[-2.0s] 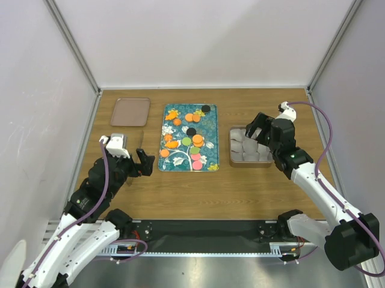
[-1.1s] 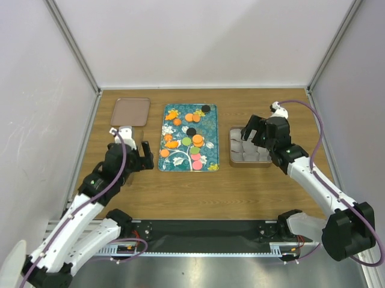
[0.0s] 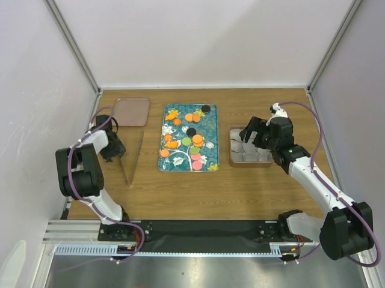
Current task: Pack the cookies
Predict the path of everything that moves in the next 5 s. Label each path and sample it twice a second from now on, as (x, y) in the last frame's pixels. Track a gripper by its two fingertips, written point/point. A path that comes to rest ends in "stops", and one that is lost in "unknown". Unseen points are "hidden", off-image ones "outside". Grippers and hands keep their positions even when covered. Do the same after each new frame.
metal tongs: (129, 156) (129, 156) (129, 146) (141, 126) (163, 118) (186, 111) (185, 110) (187, 110) (197, 111) (211, 111) (223, 122)
robot's left gripper: (112, 160)/(121, 155) (115, 152)/(118, 150) (117, 144)/(117, 144) (156, 113)/(156, 113) (181, 97)/(181, 97) (187, 95)/(187, 95) (187, 94)/(187, 94) (188, 94)/(187, 94) (184, 87)/(182, 86) (172, 95)/(172, 92) (148, 119)/(156, 117)
robot's right gripper: (241, 133)/(258, 138) (241, 133)/(258, 138) (237, 135)/(254, 139) (205, 137)/(215, 134) (188, 139)/(193, 131) (184, 136)/(188, 128) (181, 133)/(184, 127) (182, 132)/(186, 128) (190, 131)/(196, 127) (203, 128)/(211, 126) (216, 136)/(225, 135)

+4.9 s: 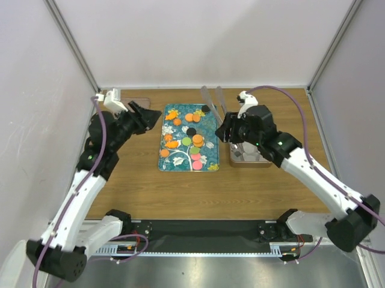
metal tongs: (224, 119) (212, 138) (208, 147) (208, 149) (208, 149) (208, 149) (208, 149) (210, 143) (243, 142) (247, 146) (245, 146)
round orange cookie: (197, 139) (197, 139) (197, 139) (197, 139) (197, 139) (197, 139) (197, 139) (198, 130) (235, 125) (240, 129) (239, 131)
robot's left gripper: (152, 115)/(160, 112) (142, 153)/(152, 153) (142, 154)/(154, 155) (142, 154)/(154, 155) stops
robot's right gripper: (216, 132)/(226, 131) (212, 151)/(220, 149) (210, 158)/(217, 155) (209, 160)/(217, 157) (209, 159)/(217, 156) (209, 160)/(218, 157) (210, 160)/(217, 157) (211, 154)/(217, 152) (243, 149)/(250, 148) (246, 156)/(253, 155) (243, 155)/(250, 155)

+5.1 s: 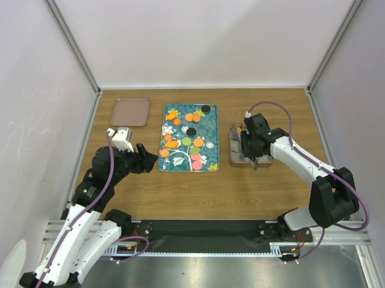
metal tongs: (245, 146) (245, 147) (245, 147) (243, 135) (218, 148) (210, 153) (209, 154) (209, 154) (215, 149) (240, 131) (256, 145)
round orange cookie: (199, 142) (199, 142) (199, 142) (199, 142) (199, 142) (199, 142) (199, 142) (199, 142) (206, 137) (232, 113) (250, 129)
robot's right gripper: (243, 155)/(250, 155) (243, 156)/(250, 156) (242, 156)/(251, 156) (237, 146)/(247, 146) (216, 161)/(225, 159) (211, 163)/(221, 160) (210, 164)/(219, 160) (211, 165)/(219, 162) (214, 160)/(221, 158) (236, 140)/(243, 140) (255, 156)/(262, 156)

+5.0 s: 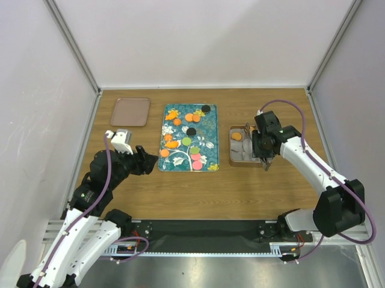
metal tongs: (257, 146) (257, 145) (257, 145) (256, 145) (251, 142) (230, 142) (206, 157) (206, 160) (207, 161) (209, 159) (239, 143)
round green cookie: (194, 151) (194, 151) (194, 151) (194, 151) (194, 151) (194, 151) (194, 151) (194, 151) (195, 150) (198, 147) (233, 127)
robot's right gripper: (255, 156)/(262, 156) (255, 155)/(262, 155) (254, 154)/(261, 155) (252, 154)/(261, 155) (253, 152)/(263, 153) (220, 153)/(229, 151) (209, 167)/(218, 164) (208, 169)/(217, 165) (208, 171)/(216, 168) (211, 170)/(217, 167) (250, 148)/(257, 148)

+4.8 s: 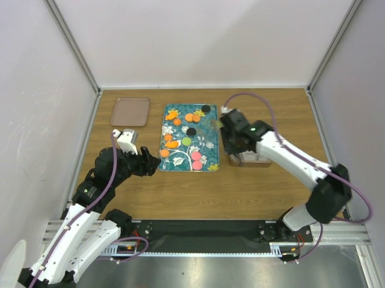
metal tongs: (226, 140) (255, 145) (266, 147) (265, 146) (265, 146) (260, 145) (233, 138) (202, 137) (201, 141) (200, 144) (205, 141)
round green cookie: (218, 124) (251, 129) (264, 132) (262, 133) (261, 134) (260, 135) hidden (260, 135) stops
robot's right gripper: (227, 151)/(234, 150) (263, 157)/(270, 159) (262, 156)/(269, 157) (261, 155)/(267, 157) (260, 155)/(269, 157) (260, 155)/(270, 157) (221, 146)/(230, 145) (202, 148)/(211, 146) (202, 152)/(211, 149) (203, 154)/(209, 151) (208, 147)/(215, 145)

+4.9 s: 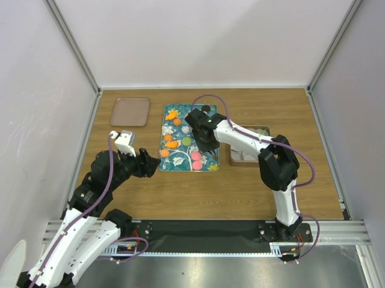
metal tongs: (202, 140) (228, 150) (248, 159) (246, 161) (245, 162) (245, 154) (217, 148) (203, 152) (201, 154) (199, 154) (208, 146)
round black cookie: hidden hidden (240, 142) (237, 145) (236, 147) (235, 149) hidden hidden hidden hidden hidden
robot's right gripper: (205, 151)/(212, 149) (242, 148)/(249, 148) (247, 168)/(254, 168) (244, 169)/(251, 169) (243, 172)/(252, 172) (244, 165)/(253, 165) (213, 157)/(221, 154) (205, 163)/(213, 160) (201, 165)/(209, 162) (201, 163)/(207, 161) (207, 157)/(212, 155)

